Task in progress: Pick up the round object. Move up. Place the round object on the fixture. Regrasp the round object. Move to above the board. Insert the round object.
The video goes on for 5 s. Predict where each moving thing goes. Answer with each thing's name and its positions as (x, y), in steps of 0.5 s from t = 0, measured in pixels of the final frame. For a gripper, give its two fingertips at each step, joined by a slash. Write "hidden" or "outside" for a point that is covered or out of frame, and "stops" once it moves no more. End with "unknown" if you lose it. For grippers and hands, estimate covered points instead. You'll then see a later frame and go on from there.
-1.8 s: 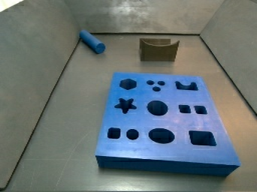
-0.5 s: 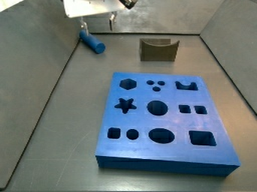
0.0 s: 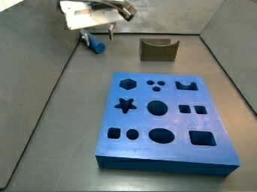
blue cylinder peg: (92, 42) (92, 42) (93, 40) (94, 39) (95, 37) (93, 26) (92, 14) (94, 7) (99, 4) (105, 1) (117, 2)
gripper: (110, 40)/(90, 45) (109, 47)/(89, 52) (104, 47)/(95, 50) (104, 47)/(95, 49) (104, 44)/(95, 46) (103, 33)/(93, 35) (102, 23)/(92, 25) (100, 9)/(90, 11) (103, 0)/(91, 2) (114, 3)/(102, 4) (126, 6)/(114, 7)

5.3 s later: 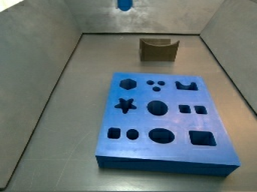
blue cylinder peg: (125, 2) (137, 2) (148, 4) (157, 9) (159, 12) (159, 22) (158, 30) (158, 35) (157, 39) stops
gripper: (133, 7)/(121, 8) (146, 8)/(133, 9) (159, 8)/(146, 9) (170, 8)/(157, 9) (172, 8)/(159, 8) (169, 24)/(157, 23) (173, 40)/(150, 40) (179, 26)/(151, 25) (183, 4)/(153, 4) outside outside

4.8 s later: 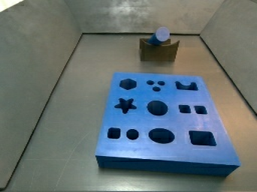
blue cylinder peg: (157, 39) (157, 39) (157, 39) (157, 39) (157, 39) (157, 39) (157, 39) (157, 39) (157, 39) (158, 36) (161, 20)
gripper: outside outside outside outside outside outside outside (179, 21)/(152, 20) (175, 38)/(150, 38) (170, 33)/(158, 33) (177, 13)/(162, 14)

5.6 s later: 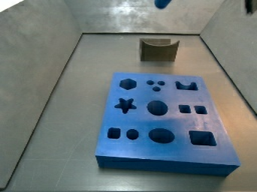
blue cylinder peg: (165, 1) hidden (129, 1) (128, 2) (131, 3) (154, 20) (172, 48) (168, 64) (166, 69) (165, 73) (168, 74)
gripper: outside outside outside outside outside outside (191, 32)/(166, 32) (184, 51)/(160, 50) (177, 60)/(154, 59) (179, 61)/(156, 60) (183, 63)/(159, 61)

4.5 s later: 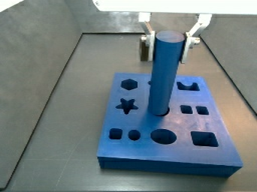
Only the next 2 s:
blue cylinder peg: (165, 73) (168, 74) (171, 74) (166, 77) (162, 79)
gripper: (179, 61)/(156, 60) (183, 63)/(159, 61) (187, 63)/(163, 61) (180, 66)/(157, 64) (174, 78)/(152, 75)

